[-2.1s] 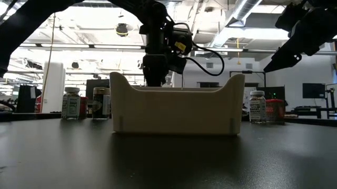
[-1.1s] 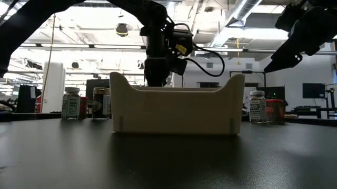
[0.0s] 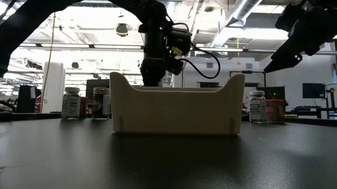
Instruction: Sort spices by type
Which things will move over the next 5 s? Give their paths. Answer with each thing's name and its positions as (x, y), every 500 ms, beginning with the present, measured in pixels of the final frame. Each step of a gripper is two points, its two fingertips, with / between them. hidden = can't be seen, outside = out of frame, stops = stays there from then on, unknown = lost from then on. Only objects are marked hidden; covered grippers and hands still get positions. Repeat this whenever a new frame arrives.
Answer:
robot's left gripper: (145, 99)/(145, 97) (149, 68)/(151, 63) (146, 48)/(147, 40) (158, 43)/(160, 34) (142, 34)/(142, 22) (108, 38)/(103, 27) (99, 41)/(93, 30) stops
robot's right gripper: (271, 60)/(265, 72) (271, 60)/(265, 72) (271, 60)/(264, 72) (271, 61)/(263, 71) (269, 57)/(261, 68) (232, 36)/(232, 51) (259, 48)/(265, 59) (334, 31)/outside outside outside outside

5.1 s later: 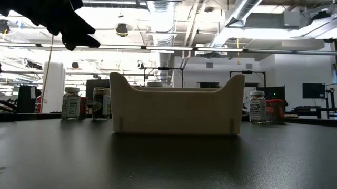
red smoked paprika tin: hidden hidden hidden hidden hidden hidden (273, 25) (246, 51) (219, 78) (202, 94) (200, 94)
robot's left gripper: (98, 43)/(93, 31) (98, 43)/(93, 31) (98, 43)/(94, 31) (98, 43)/(94, 31) (98, 43)/(93, 31) (98, 43)/(93, 31) (98, 43)/(93, 32) (94, 49)/(89, 39) stops
robot's right gripper: outside outside outside outside outside outside (228, 13)/(227, 28) (177, 35)/(177, 47) (196, 67)/(192, 75) (197, 73)/(192, 80) (201, 75)/(197, 84)

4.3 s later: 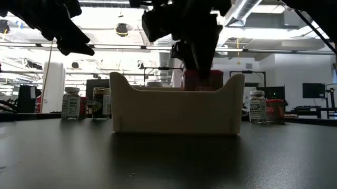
red smoked paprika tin: (203, 93) (200, 94) (198, 95) (196, 96) (197, 97) (202, 103) (201, 104) stops
robot's right gripper: (200, 79)/(194, 85) (199, 73)/(194, 81) (198, 80)/(195, 88) (196, 80)/(194, 88) (197, 81)/(194, 89) (201, 87)/(198, 94) (202, 86)/(199, 94) (203, 83)/(199, 94) (200, 35)/(196, 53) (232, 37)/(231, 50) (250, 43)/(246, 57)

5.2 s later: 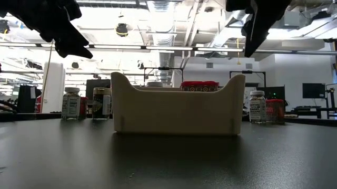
robot's left gripper: (90, 54)/(86, 43) (92, 54)/(92, 43) (104, 50)/(109, 41) (93, 49)/(102, 45) (96, 48)/(101, 45) (94, 48)/(103, 45) (90, 55)/(100, 49) (83, 74)/(84, 71) (80, 79)/(69, 75) (81, 80)/(65, 74) (77, 88)/(61, 82)
robot's right gripper: (252, 41)/(246, 57) (272, 42)/(256, 54) (289, 59)/(278, 70) (281, 66)/(273, 75) (269, 68)/(268, 77) (265, 71)/(266, 79) stops

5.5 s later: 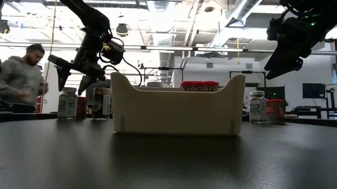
white-capped glass seasoning jar with white label: (68, 103) (67, 103) (66, 103) (66, 103) (63, 103) (70, 97) (97, 68) (133, 46) (156, 42) (167, 39) (170, 38)
robot's left gripper: (76, 92)/(59, 87) (78, 93)/(62, 88) (75, 98)/(57, 94) (72, 97)/(61, 94) (68, 95)/(57, 92) (73, 89)/(65, 88) (92, 62)/(86, 58) (135, 43)/(133, 37) (155, 40)/(153, 33) (164, 36)/(163, 29) (165, 36)/(164, 29)
robot's right gripper: (264, 70)/(267, 79) (264, 71)/(266, 79) (264, 71)/(266, 79) (264, 71)/(266, 79) (264, 71)/(266, 79) (262, 69)/(265, 78) (256, 62)/(258, 72) (218, 17)/(218, 28) (182, 39)/(184, 46) (171, 42)/(173, 49) (167, 38)/(169, 45)

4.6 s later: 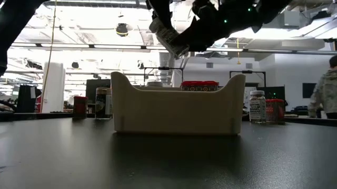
white-capped glass seasoning jar with white label: (169, 38) (170, 38) (171, 39) (184, 43) (197, 47) (212, 37) (213, 9) (199, 2) (194, 3) (192, 4) (193, 2)
robot's left gripper: (165, 36)/(165, 29) (165, 37)/(165, 29) (168, 37)/(167, 29) (169, 36)/(168, 29) (171, 36)/(172, 26) (180, 21)/(184, 11) (183, 26)/(189, 10) (184, 23)/(189, 10) (185, 20)/(189, 5) (185, 19)/(189, 3) (188, 16)/(192, 1)
robot's right gripper: (170, 45)/(171, 51) (167, 38)/(169, 45) (168, 41)/(170, 46) (169, 41)/(170, 46) (183, 45)/(183, 50) (216, 38)/(216, 46) (207, 1)/(207, 11) outside/(190, 3) outside/(186, 2) outside/(186, 5) outside/(186, 1)

